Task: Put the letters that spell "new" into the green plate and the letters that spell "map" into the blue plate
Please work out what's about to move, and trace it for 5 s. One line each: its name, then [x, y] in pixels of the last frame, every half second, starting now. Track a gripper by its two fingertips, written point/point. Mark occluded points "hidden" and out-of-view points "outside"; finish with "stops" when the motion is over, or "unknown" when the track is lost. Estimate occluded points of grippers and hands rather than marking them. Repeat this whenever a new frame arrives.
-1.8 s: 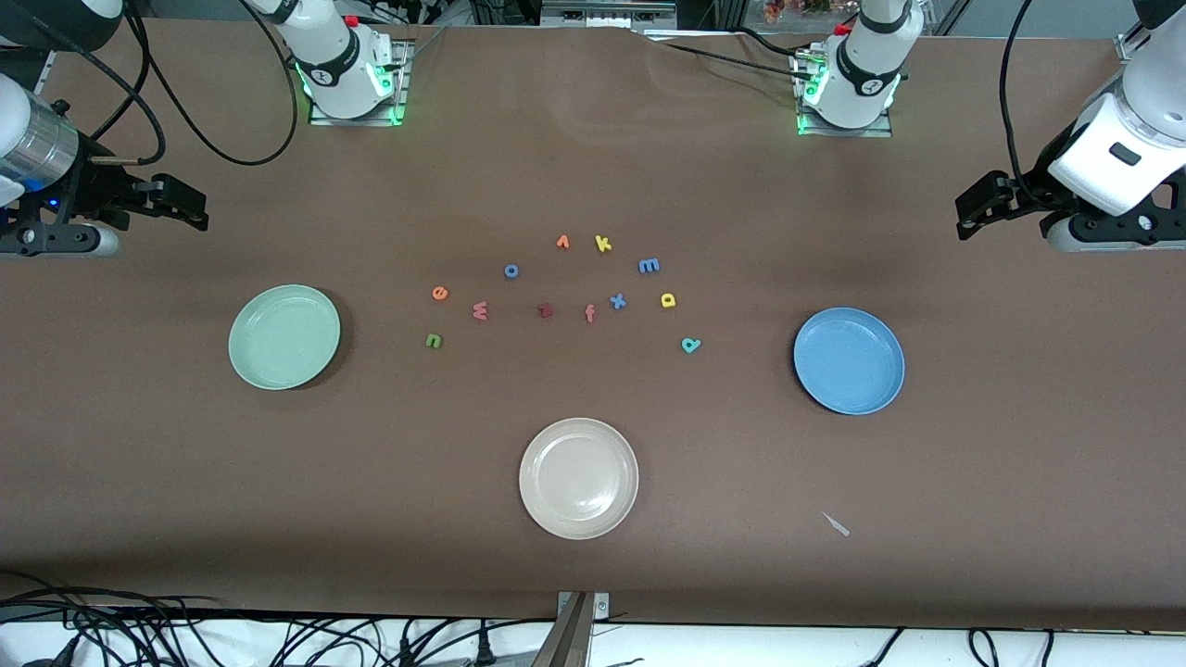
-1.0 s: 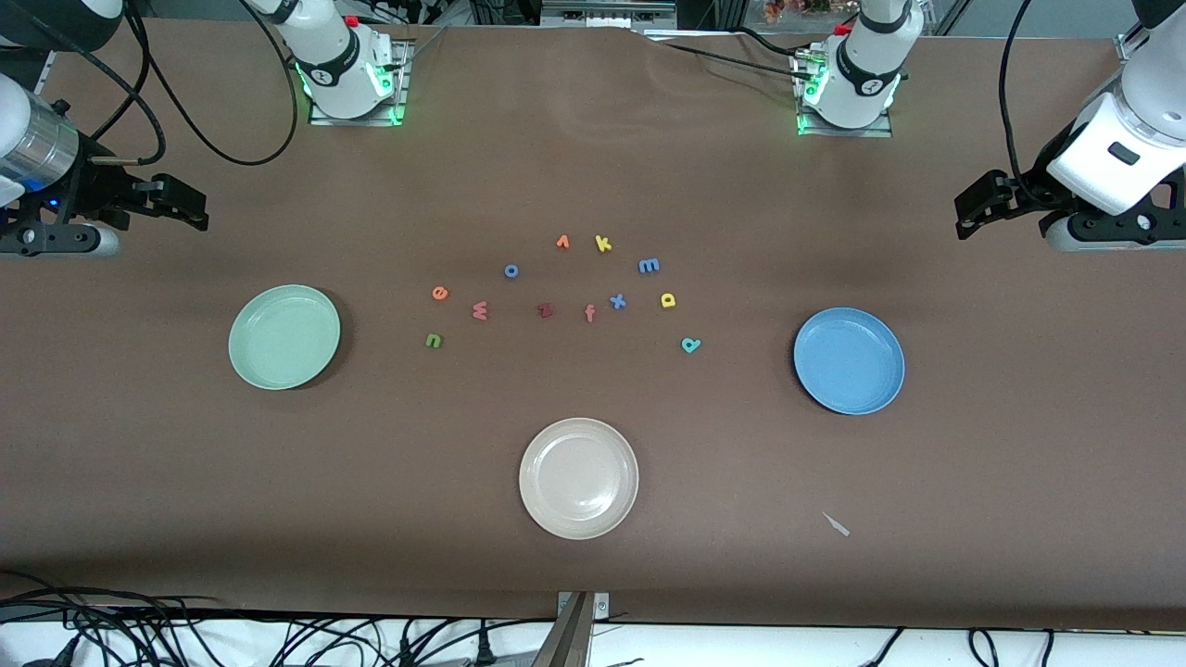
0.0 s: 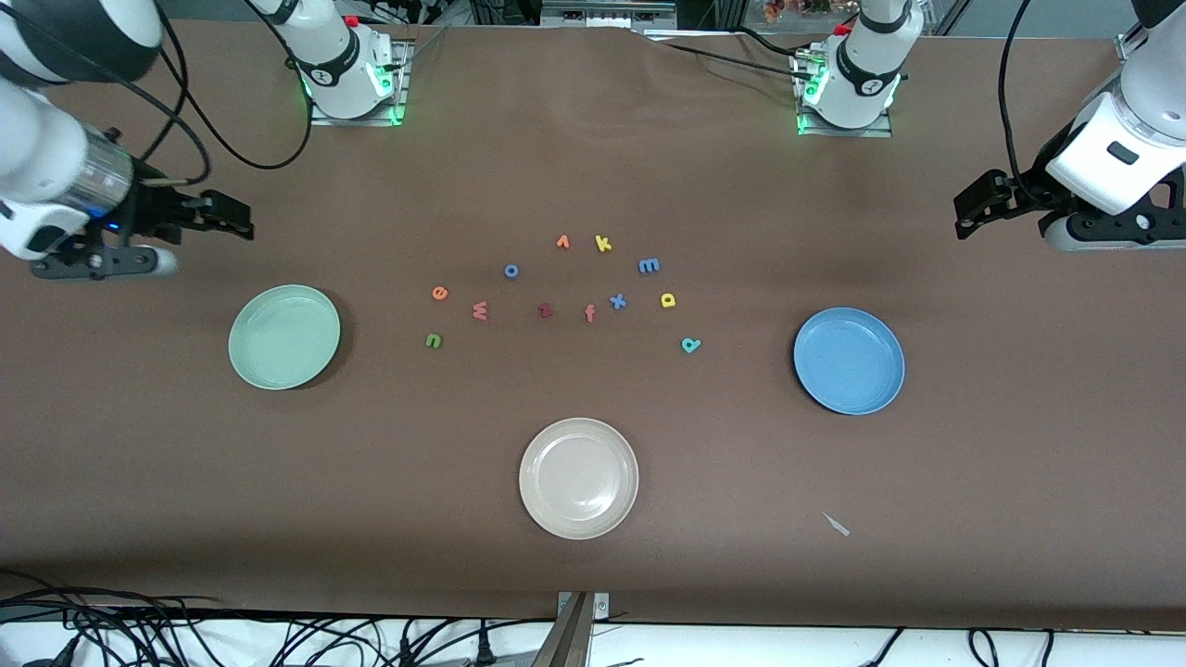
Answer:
robot's left gripper: [960, 231]/[1036, 230] [958, 231]/[1034, 230] [885, 262]/[954, 266] [767, 336]/[825, 345] [680, 344]/[729, 359] [673, 335]/[715, 356] [673, 335]/[709, 354] [684, 341]/[697, 348] [702, 347]/[715, 354] [816, 374]/[828, 385] [834, 362]/[847, 376]
robot's right gripper: [185, 239]/[251, 235] [296, 281]/[355, 283] [374, 295]/[424, 297] [401, 301]/[447, 305] [413, 298]/[457, 301] [419, 300]/[454, 303] [427, 300]/[451, 302] [432, 300]/[451, 301] [435, 301]/[448, 302] [395, 311]/[409, 311] [307, 335]/[321, 332]

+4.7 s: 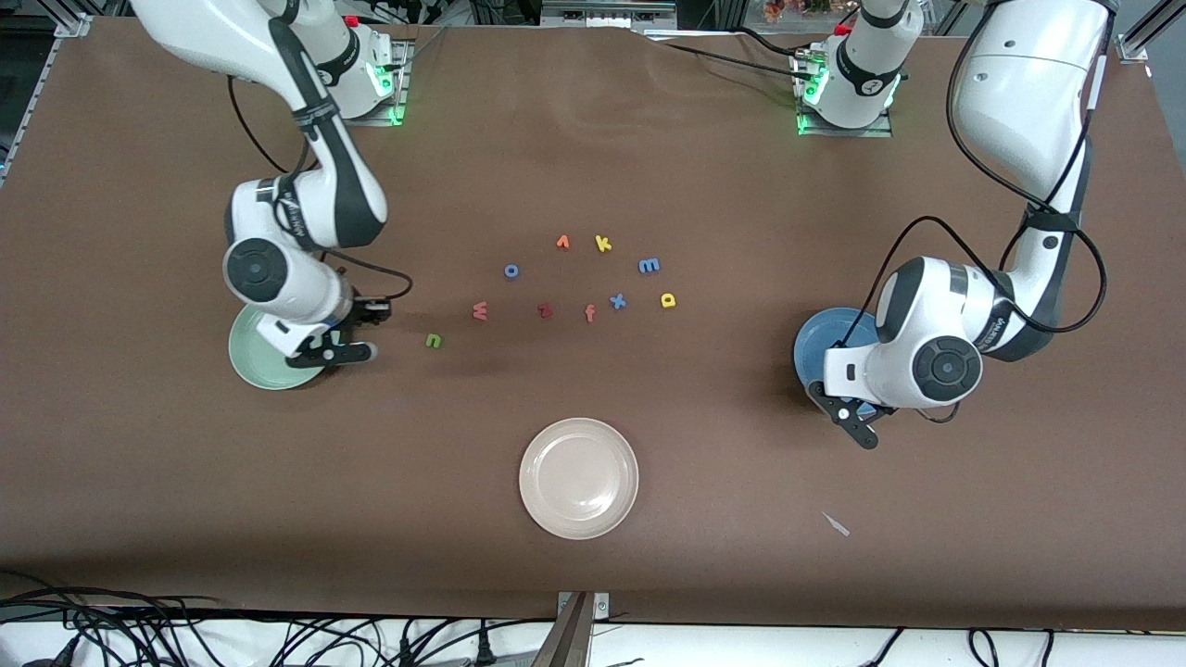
yellow letter a: [667, 300] [667, 300] [667, 300] hidden hidden hidden hidden hidden hidden hidden [843, 350]
robot's left gripper: [839, 373]/[850, 384] [820, 358]/[842, 381] [761, 335]/[804, 365] [673, 309]/[721, 320] [646, 294]/[692, 297] [654, 295]/[684, 297] [663, 301]/[678, 302] [726, 314]/[742, 316] [831, 340]/[847, 346] [841, 339]/[861, 346] [796, 324]/[845, 342]
robot's right gripper: [362, 321]/[376, 320] [294, 339]/[309, 335] [280, 340]/[314, 333] [296, 346]/[346, 340] [360, 346]/[408, 349] [405, 344]/[450, 354] [411, 342]/[446, 350] [415, 342]/[442, 348] [422, 342]/[441, 346] [425, 342]/[438, 344] [341, 345]/[355, 345]

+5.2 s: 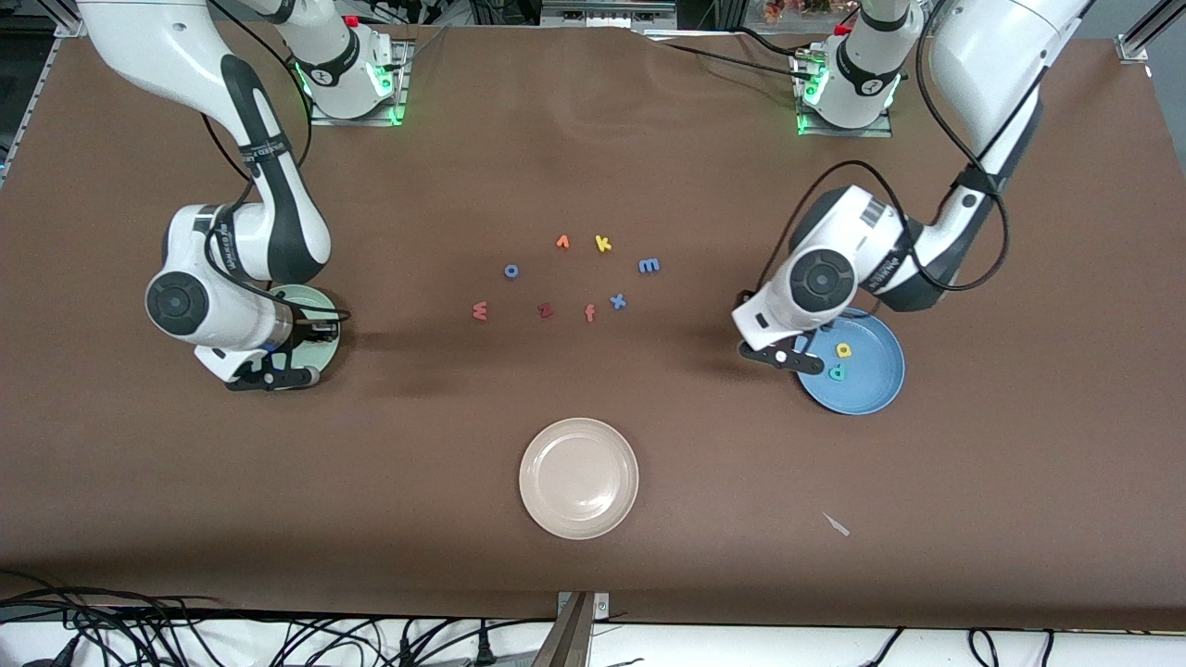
robot's left gripper: [750, 308]/[801, 319] [680, 282]/[727, 268] [654, 295]/[682, 257] [638, 296]/[653, 255] [649, 286]/[652, 243] [642, 280]/[643, 245] [642, 275]/[642, 258] [641, 278]/[642, 266] [683, 291]/[687, 278] [761, 315]/[770, 304] [831, 336]/[845, 329]
robot's right gripper: [312, 338]/[326, 337] [290, 334]/[314, 330] [300, 329]/[351, 323] [385, 317]/[435, 313] [430, 314]/[478, 309] [450, 317]/[497, 316] [458, 316]/[498, 315] [468, 317]/[488, 316] [472, 316]/[485, 316] [434, 322]/[448, 319] [316, 335]/[330, 332]

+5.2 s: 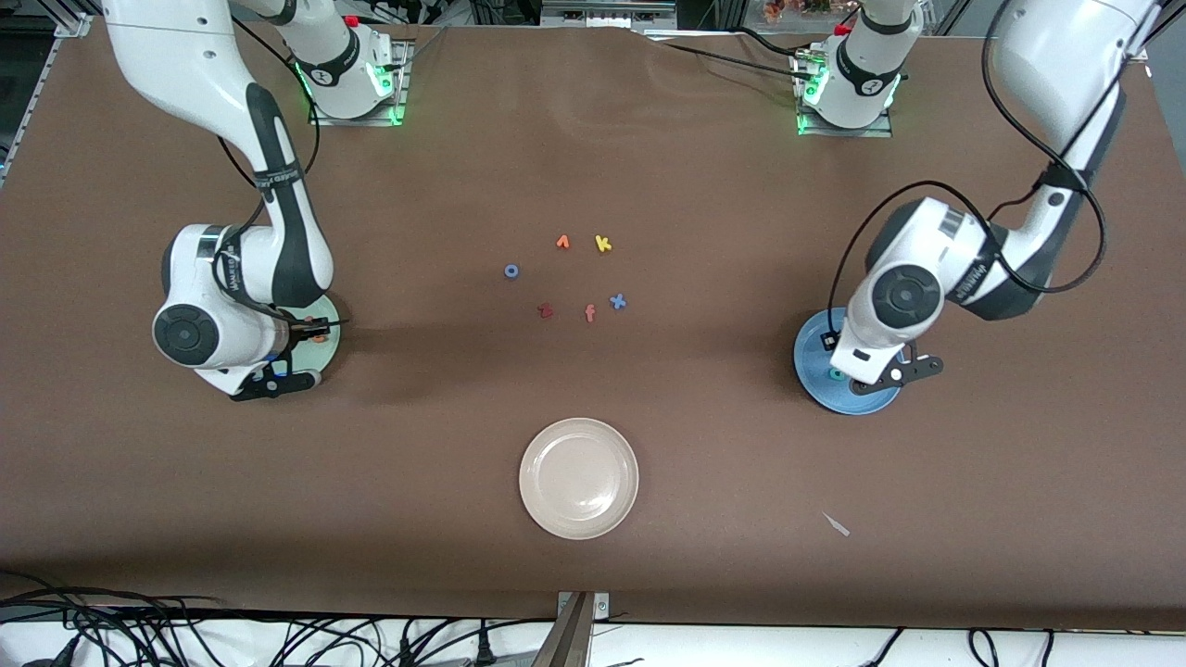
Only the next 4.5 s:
robot's left gripper: [848, 338]/[863, 333] [853, 345]/[874, 342] [847, 358]/[899, 351] [866, 320]/[931, 315] [928, 271]/[998, 275] [958, 262]/[1033, 268] [955, 243]/[1028, 248] stops
robot's right gripper: [299, 334]/[314, 331] [268, 332]/[310, 327] [287, 324]/[340, 312] [300, 317]/[354, 302] [280, 291]/[339, 272] [144, 223]/[217, 206] [95, 205]/[170, 193] [110, 207]/[185, 195] stops

